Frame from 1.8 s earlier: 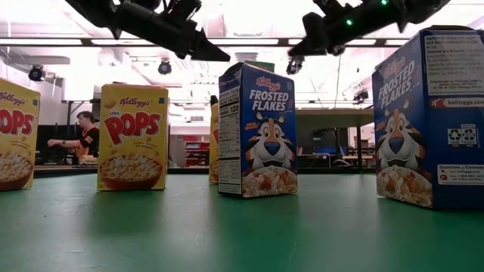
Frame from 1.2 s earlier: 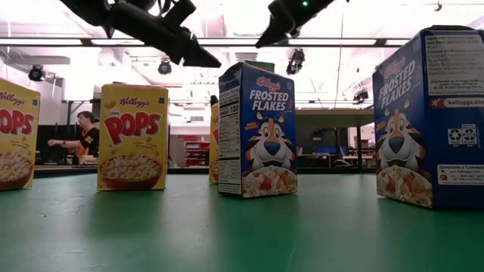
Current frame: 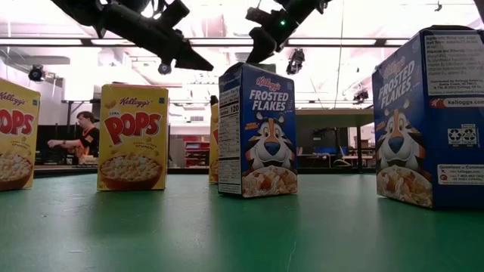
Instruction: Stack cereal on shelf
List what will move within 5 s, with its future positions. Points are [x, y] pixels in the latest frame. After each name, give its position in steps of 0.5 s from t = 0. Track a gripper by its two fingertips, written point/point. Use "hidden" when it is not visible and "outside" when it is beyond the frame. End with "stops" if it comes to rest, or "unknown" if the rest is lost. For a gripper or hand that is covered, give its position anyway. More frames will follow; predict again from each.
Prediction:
robot's right gripper: [249, 66]/[249, 66] [254, 49]/[254, 49] [263, 82]/[263, 82] [264, 89]/[264, 89] [260, 91]/[260, 91] [263, 86]/[263, 86] [292, 74]/[292, 74] [278, 91]/[278, 91] stops

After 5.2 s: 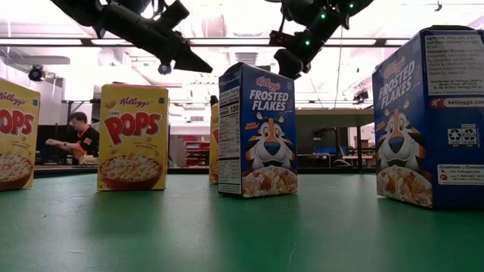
blue Frosted Flakes cereal box: [258, 132] [258, 132] [258, 132] [258, 132] [258, 132] [258, 132] [261, 132] [278, 94] [289, 71] [299, 52] [305, 93]
robot's right gripper: [275, 89]/[275, 89] [284, 78]/[284, 78] [273, 38]/[273, 38] [283, 21]/[283, 21] [271, 53]/[265, 66] [277, 68]/[262, 83] [278, 91]/[266, 100] [290, 66]/[281, 76] [297, 6]/[289, 17] [306, 34]/[303, 39] [309, 81]/[308, 84]

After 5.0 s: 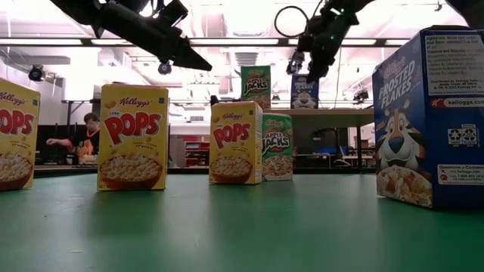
robot's left gripper: [208, 68]/[211, 68] [210, 64]/[212, 65] [209, 64]/[212, 65] [209, 65]/[212, 65] [209, 64]/[212, 65] [209, 65]/[212, 66] [209, 65]/[212, 66] [208, 68]/[211, 67] [207, 70]/[210, 65] [208, 59]/[208, 47] [197, 47]/[195, 28]
robot's right gripper: [309, 81]/[308, 84] [303, 83]/[303, 86] [301, 79]/[301, 84] [301, 62]/[303, 68] [301, 54]/[301, 57] [312, 84]/[312, 84] [311, 83]/[311, 83] [306, 76]/[306, 76] [283, 51]/[283, 51] [271, 59]/[271, 59] [269, 46]/[269, 46]

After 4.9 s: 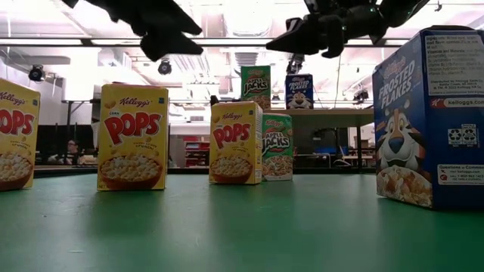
robot's left gripper: [202, 50]/[200, 33] [157, 70]/[154, 47] [137, 103]/[131, 87] [139, 107]/[132, 91] [144, 103]/[133, 89] [145, 97]/[133, 81] [149, 104]/[137, 90] [154, 108]/[145, 98] [167, 88]/[161, 76] [217, 6]/outside [212, 22]/[209, 12]
robot's right gripper: [269, 46]/[269, 46] [269, 48]/[269, 48] [269, 48]/[269, 48] [269, 48]/[269, 48] [269, 48]/[269, 48] [269, 47]/[268, 47] [269, 48]/[269, 48] [270, 51]/[270, 51] [281, 43]/[281, 43] [303, 29]/[303, 29] [314, 26]/[314, 26]

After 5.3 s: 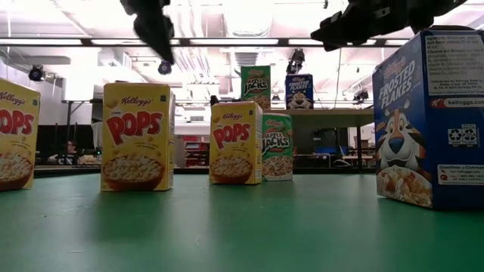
yellow Corn Pops cereal box: [138, 138] [138, 138] [138, 138] [138, 138] [138, 137] [146, 126] [204, 93] [262, 59] [305, 47] [317, 66] [317, 78]
robot's left gripper: [172, 65]/[167, 47] [150, 90]/[134, 66] [146, 112]/[131, 94] [147, 110]/[138, 99] [150, 106]/[142, 97] [155, 94]/[150, 86] outside [261, 7]/[265, 4] [295, 25]/[300, 23] [312, 49]/[318, 48] [307, 63]/[314, 63]
robot's right gripper: [313, 35]/[313, 35] [312, 39]/[312, 39] [312, 39]/[312, 39] [312, 39]/[312, 39] [312, 39]/[312, 39] [313, 38]/[313, 38] [338, 8]/[338, 8] [346, 15]/[346, 15] [352, 16]/[352, 16] [368, 14]/[368, 14] [369, 10]/[369, 10]

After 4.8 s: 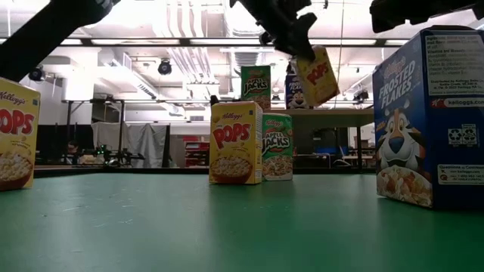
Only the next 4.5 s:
yellow Corn Pops cereal box: [316, 76] [318, 82] [309, 88] [302, 94] stops
robot's left gripper: [307, 56]/[313, 56] [308, 66]/[316, 65] [308, 62]/[317, 61] [307, 62]/[319, 61] [307, 60]/[317, 60] [299, 28]/[307, 24] [268, 16]/[273, 9] [227, 17]/[231, 7] [217, 21]/[221, 10] [221, 24]/[225, 14]
robot's right gripper: [370, 10]/[370, 10] [369, 9]/[369, 9] [367, 6]/[367, 6] [361, 10]/[361, 10] [353, 12]/[353, 12] [341, 26]/[341, 26] [314, 51]/[314, 51] [297, 44]/[297, 44] [293, 58]/[292, 60] [295, 73]/[289, 78]

